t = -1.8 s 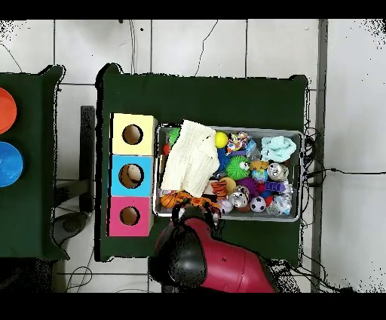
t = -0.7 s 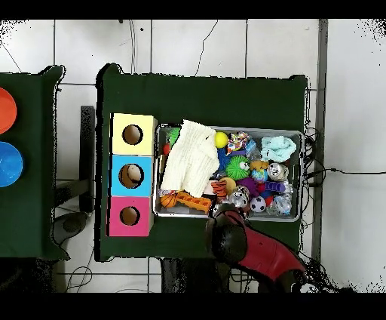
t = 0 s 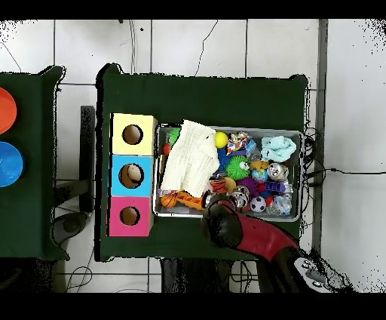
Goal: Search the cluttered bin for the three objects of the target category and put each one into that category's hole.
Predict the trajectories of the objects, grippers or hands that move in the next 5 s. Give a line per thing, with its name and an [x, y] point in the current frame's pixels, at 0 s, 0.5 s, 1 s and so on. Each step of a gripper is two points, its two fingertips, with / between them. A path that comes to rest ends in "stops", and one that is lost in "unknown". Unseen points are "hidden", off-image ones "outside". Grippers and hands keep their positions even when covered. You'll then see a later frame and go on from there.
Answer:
gripper: [213, 191]/[225, 193] [216, 182]/[228, 183] [218, 174]/[229, 175] [213, 175]/[224, 175] [213, 176]/[224, 176] [217, 176]/[229, 176] [217, 177]/[228, 177] [214, 177]/[225, 176] [214, 177]/[225, 177] [214, 178]/[223, 177] [219, 179]/[219, 179]

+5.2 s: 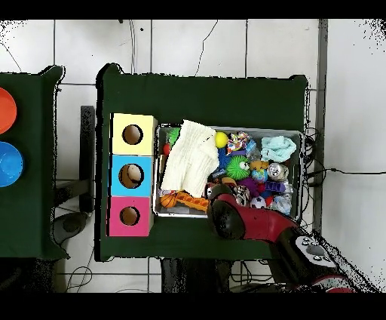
orange ball with black stripes: [218, 189] [217, 194] [216, 198] [208, 201] [187, 207] [171, 217] [158, 231] [148, 236] [145, 237] stops
gripper: [219, 179]/[219, 179] [217, 184]/[218, 184] [219, 191]/[219, 191] [216, 195]/[216, 195] [190, 199]/[190, 199] [174, 211]/[174, 211] [163, 225]/[163, 225] [154, 231]/[154, 231] [149, 231]/[150, 231] stops

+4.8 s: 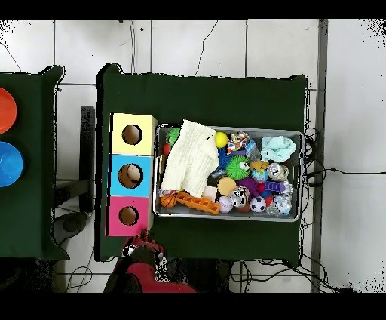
orange ball with black stripes: [145, 237] [144, 234] [147, 233] [135, 236] [133, 231] [131, 223] [130, 213] [134, 207] [136, 206] stops
gripper: [150, 231]/[150, 231] [150, 228]/[150, 228] [154, 227]/[154, 227] [140, 230]/[140, 230] [136, 227]/[136, 227] [138, 220]/[138, 220] [135, 208]/[135, 208] [137, 201]/[137, 201] [142, 199]/[142, 199] stops

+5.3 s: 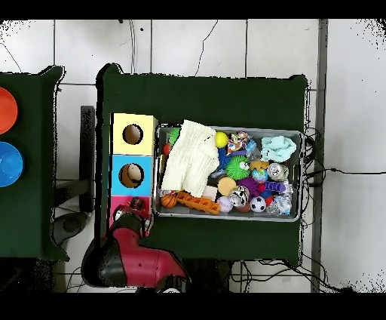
orange ball with black stripes: [136, 205] [134, 205] [133, 206] [134, 208] [135, 211] [132, 215] [131, 215] [129, 216] stops
gripper: [141, 199]/[141, 199] [139, 199]/[140, 199] [139, 200]/[139, 200] [140, 202]/[140, 202] [141, 205]/[141, 205] [139, 209]/[140, 209] [138, 209]/[139, 209] [138, 210]/[138, 210] [132, 212]/[132, 212] stops

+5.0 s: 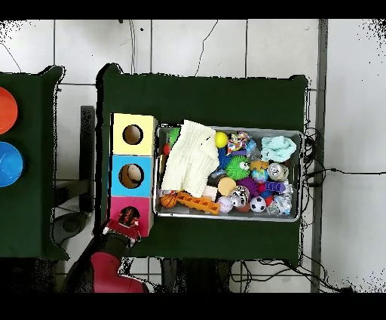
gripper: [134, 209]/[134, 210] [135, 206]/[135, 206] [135, 205]/[137, 205] [135, 204]/[140, 206] [135, 204]/[140, 206] [137, 204]/[137, 204] stops

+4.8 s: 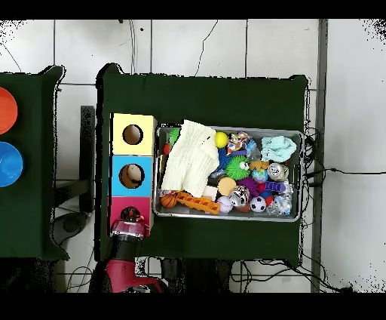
gripper: [136, 202]/[136, 202] [136, 202]/[136, 202] [136, 201]/[136, 201] [137, 202]/[137, 202] [136, 206]/[136, 206] [136, 207]/[137, 207] [133, 207]/[140, 210] [133, 208]/[140, 210] [133, 208]/[139, 210] [131, 210]/[139, 213] [128, 212]/[138, 216]

